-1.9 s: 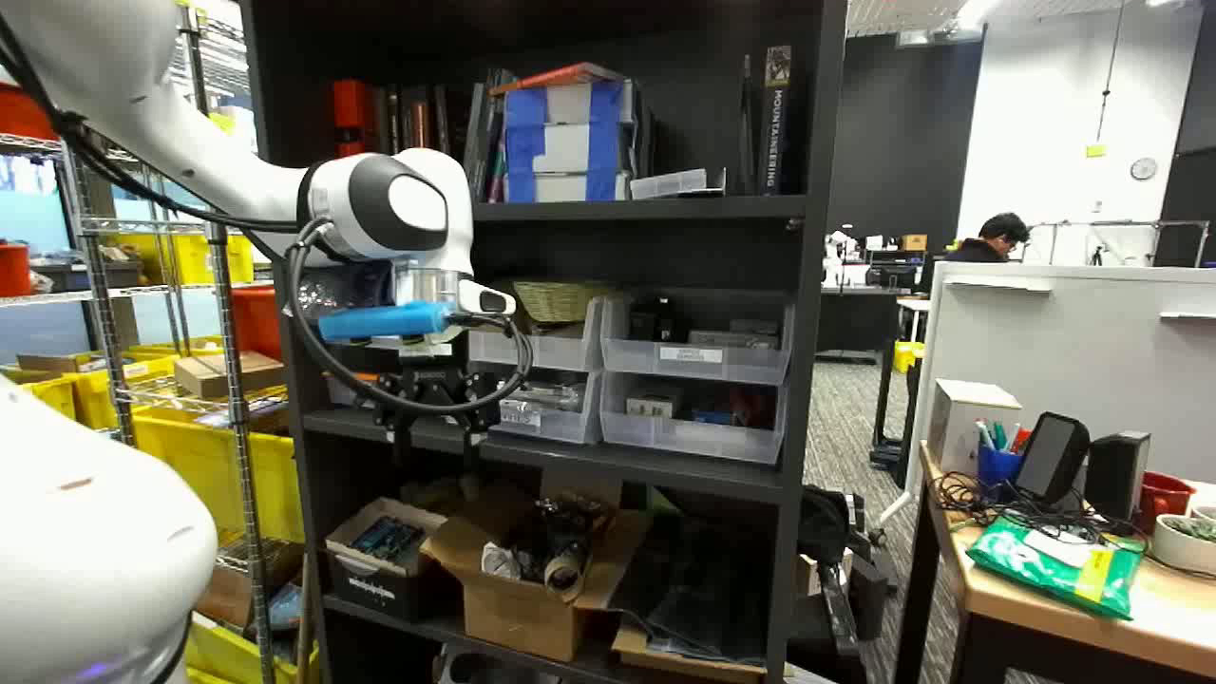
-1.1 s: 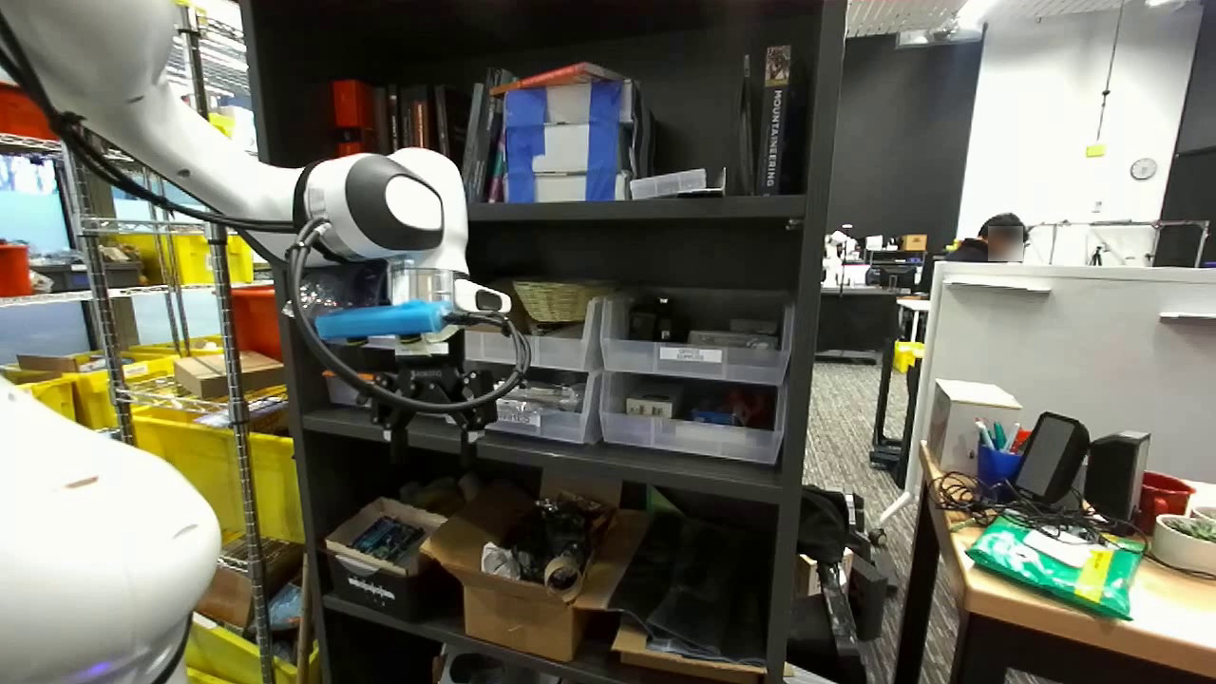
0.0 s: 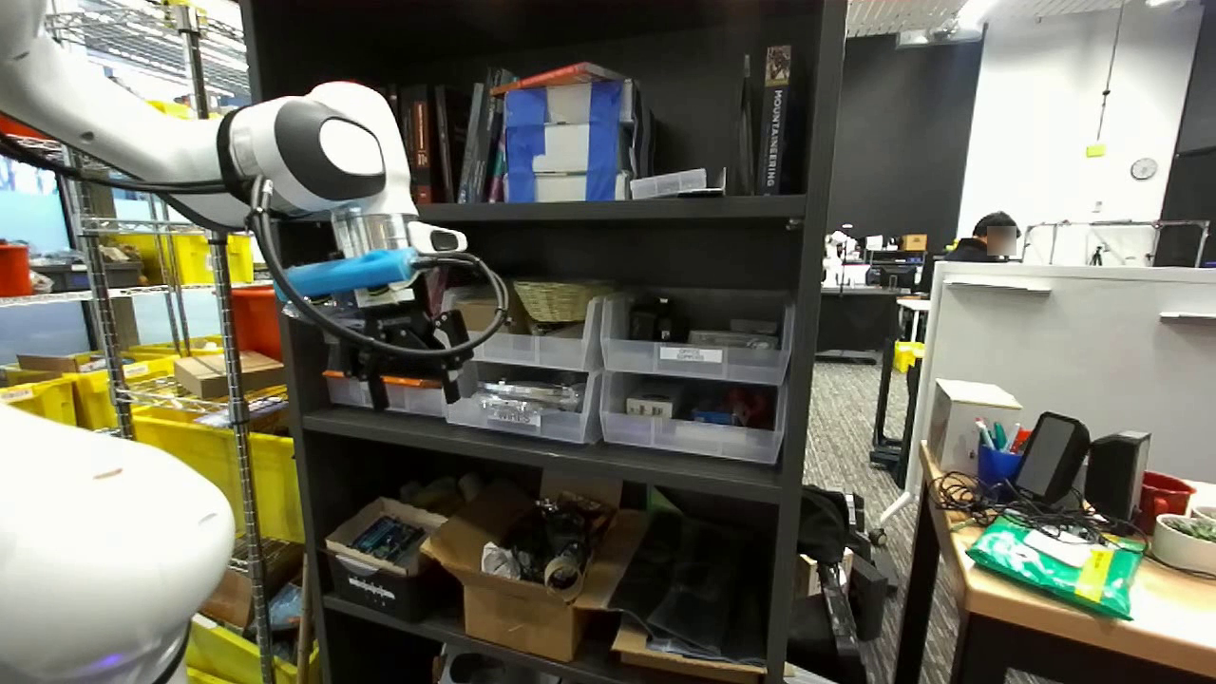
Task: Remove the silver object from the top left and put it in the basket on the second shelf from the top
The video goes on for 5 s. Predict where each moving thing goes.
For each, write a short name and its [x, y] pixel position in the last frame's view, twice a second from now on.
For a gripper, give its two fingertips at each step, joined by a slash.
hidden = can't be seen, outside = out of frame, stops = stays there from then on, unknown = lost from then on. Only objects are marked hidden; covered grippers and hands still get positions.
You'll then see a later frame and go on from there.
gripper: [453, 402]/[387, 410] [450, 393]/[384, 402] [449, 394]/[383, 403] [439, 377]/[371, 390] [417, 318]/[348, 328] [399, 267]/[329, 268] [399, 272]/[329, 273] [372, 253]/[302, 256] [354, 234]/[286, 240] [353, 216]/[287, 223] [336, 195]/[270, 203]

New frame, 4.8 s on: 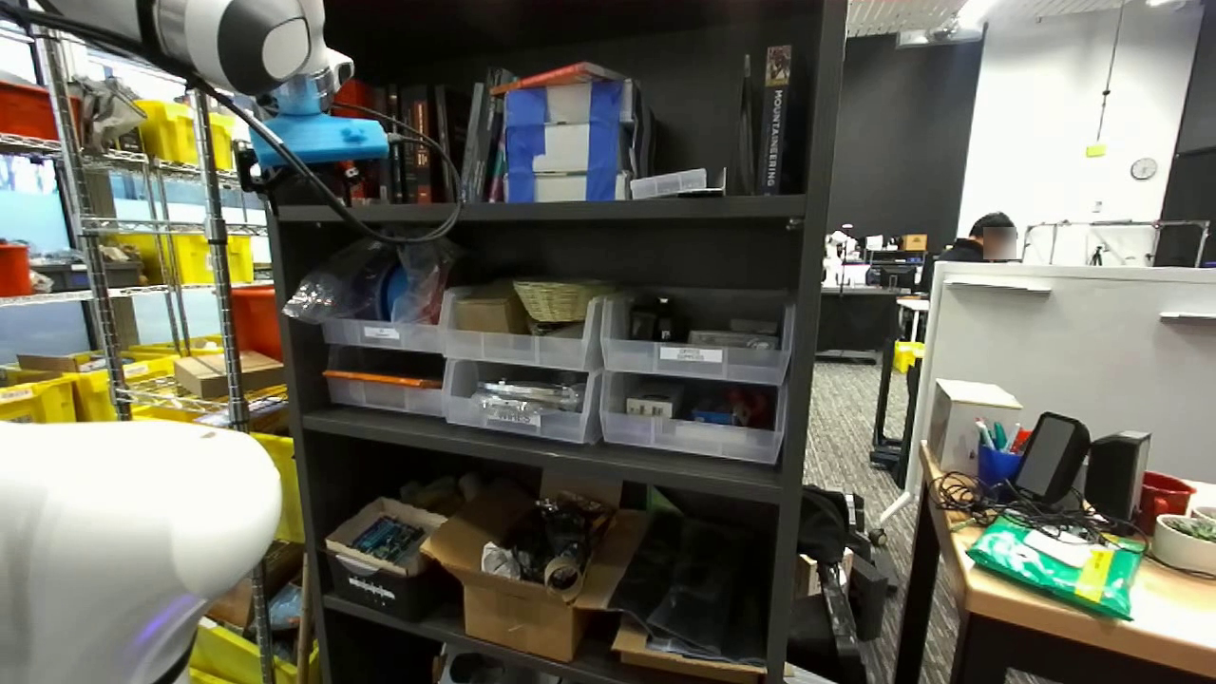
gripper: [346, 205]/[280, 213] [329, 176]/[265, 184] [340, 156]/[282, 167] [344, 170]/[287, 180] [351, 172]/[296, 184] [360, 180]/[309, 192] [356, 186]/[306, 199] [362, 186]/[313, 200] [377, 185]/[329, 199] stops

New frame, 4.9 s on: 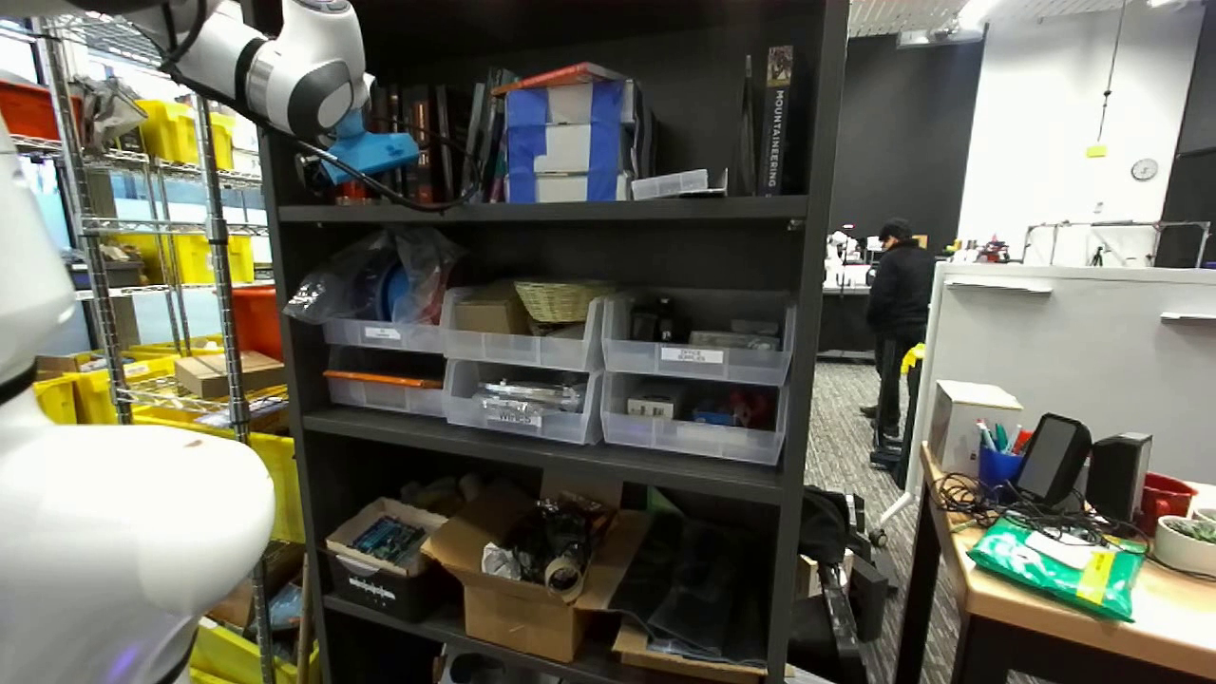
gripper: [373, 188]/[329, 201] [366, 194]/[349, 199] [366, 193]/[365, 193] [379, 190]/[354, 196] [386, 188]/[345, 197] [392, 192]/[344, 203] [409, 191]/[363, 202] [417, 183]/[372, 192] [382, 185]/[334, 188] [383, 191]/[335, 193] [399, 193]/[352, 196]

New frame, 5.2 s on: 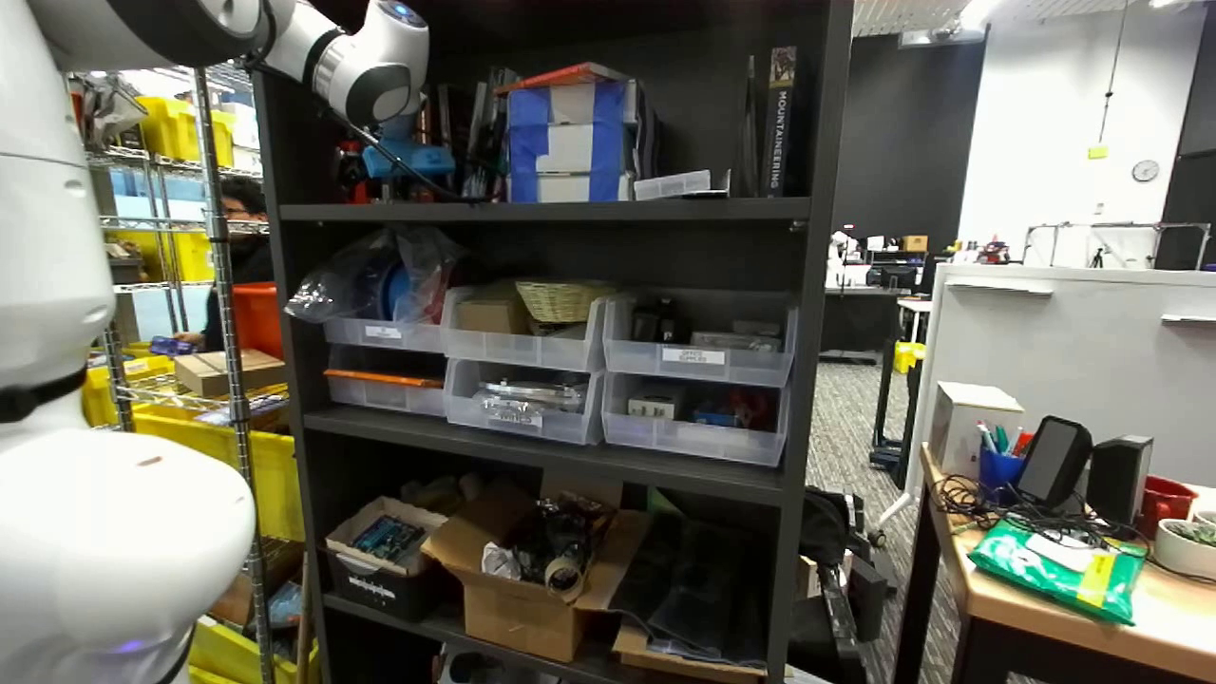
small silver bowl: [388, 192] [388, 192] [388, 192] [387, 192] [386, 190] [381, 173] [381, 161] [387, 162] [391, 173] stops
gripper: [400, 196]/[353, 199] [397, 202]/[353, 204] [387, 203]/[360, 204] [389, 203]/[363, 204] [389, 198]/[362, 199] [381, 168]/[355, 172] [384, 156]/[356, 160] [392, 154]/[364, 158] [400, 169]/[370, 174] stops

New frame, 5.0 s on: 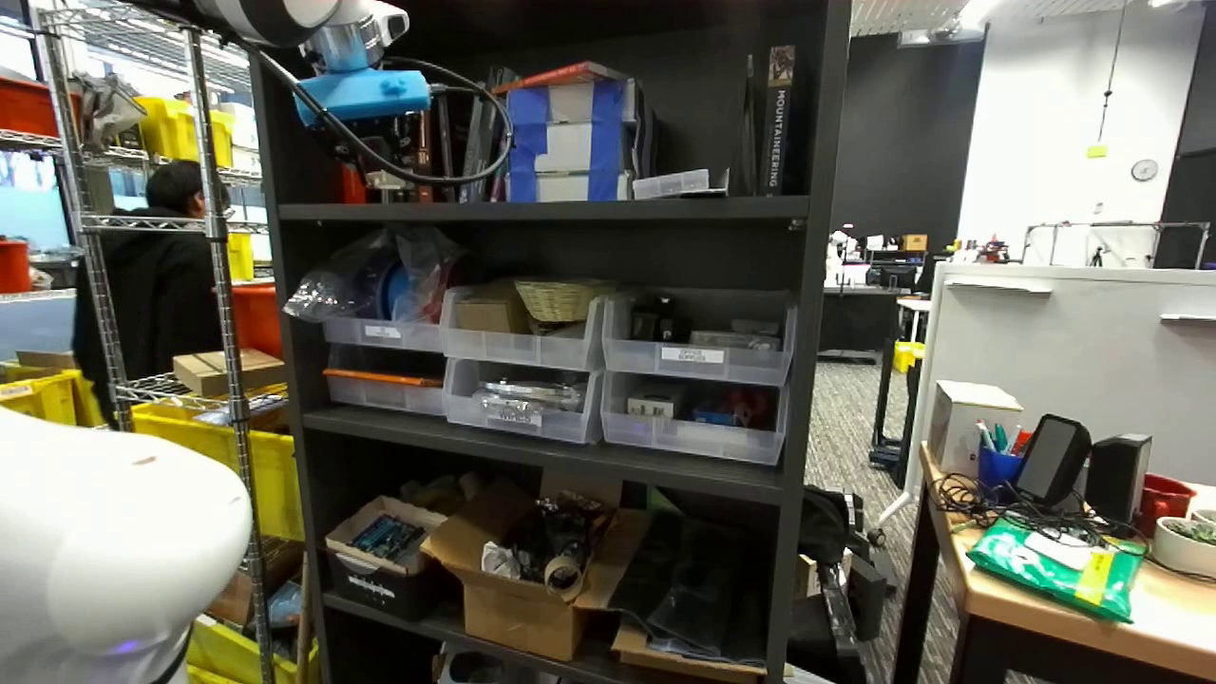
small silver bowl: [389, 181] [388, 188] [400, 197] [419, 211] [439, 228] [457, 243] [471, 255] [474, 264] [481, 266] [508, 263] [518, 264]
gripper: [403, 178]/[369, 183] [404, 185]/[369, 190] [409, 196]/[375, 201] [431, 209]/[397, 213] [450, 227]/[416, 231] [466, 247]/[432, 250] [481, 253]/[449, 258] [483, 263]/[452, 268] [491, 263]/[461, 269] [518, 258]/[489, 264] [538, 261]/[509, 266]

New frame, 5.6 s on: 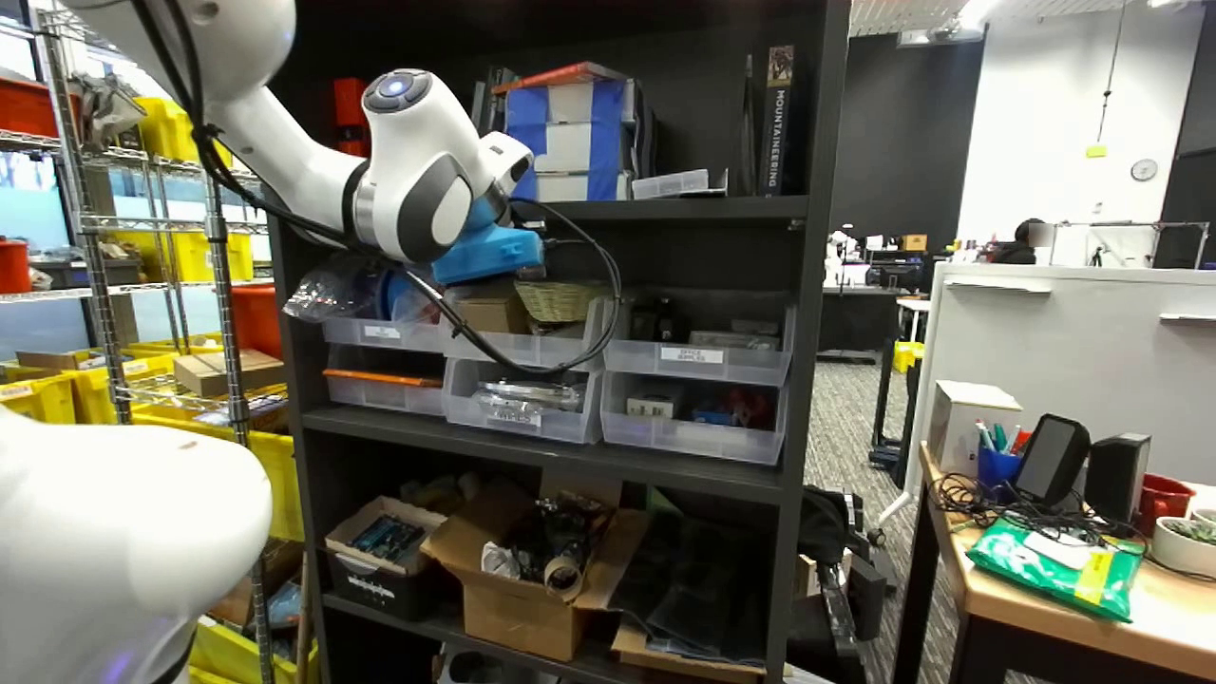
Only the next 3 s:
gripper: [538, 265]/[510, 271] [552, 268]/[524, 273] [561, 268]/[532, 275] [570, 268]/[521, 280] [569, 268]/[519, 280] [527, 268]/[475, 279] [484, 249]/[429, 260]

